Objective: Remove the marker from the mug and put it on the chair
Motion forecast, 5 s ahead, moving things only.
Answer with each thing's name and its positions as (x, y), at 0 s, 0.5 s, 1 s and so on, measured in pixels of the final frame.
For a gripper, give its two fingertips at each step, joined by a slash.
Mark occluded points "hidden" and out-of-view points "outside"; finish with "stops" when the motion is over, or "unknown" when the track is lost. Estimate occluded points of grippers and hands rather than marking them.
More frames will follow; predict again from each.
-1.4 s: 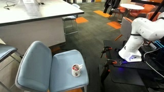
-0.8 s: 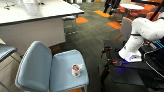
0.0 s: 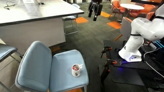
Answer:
gripper: (89, 17)/(94, 20) (77, 32)/(81, 37) (73, 44)/(77, 49) (70, 53)/(73, 59) (71, 59)/(74, 65) (74, 62)/(76, 67) (76, 65)/(77, 68) (76, 66)/(77, 69) (76, 67)/(77, 71) (75, 68)/(76, 71) (75, 68)/(76, 70)

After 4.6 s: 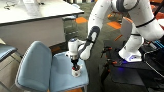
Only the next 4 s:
red and white marker: (76, 70) (76, 69) (76, 65) (73, 57) (67, 57) (65, 63) (67, 65) (64, 67) (62, 69)
gripper: (75, 69)/(76, 70) (75, 68)/(76, 69) (75, 64)/(76, 66) (72, 55)/(73, 56) (66, 56)/(66, 57) (64, 61)/(63, 62) (66, 64)/(65, 65) (62, 61)/(61, 63) (57, 58)/(55, 63)

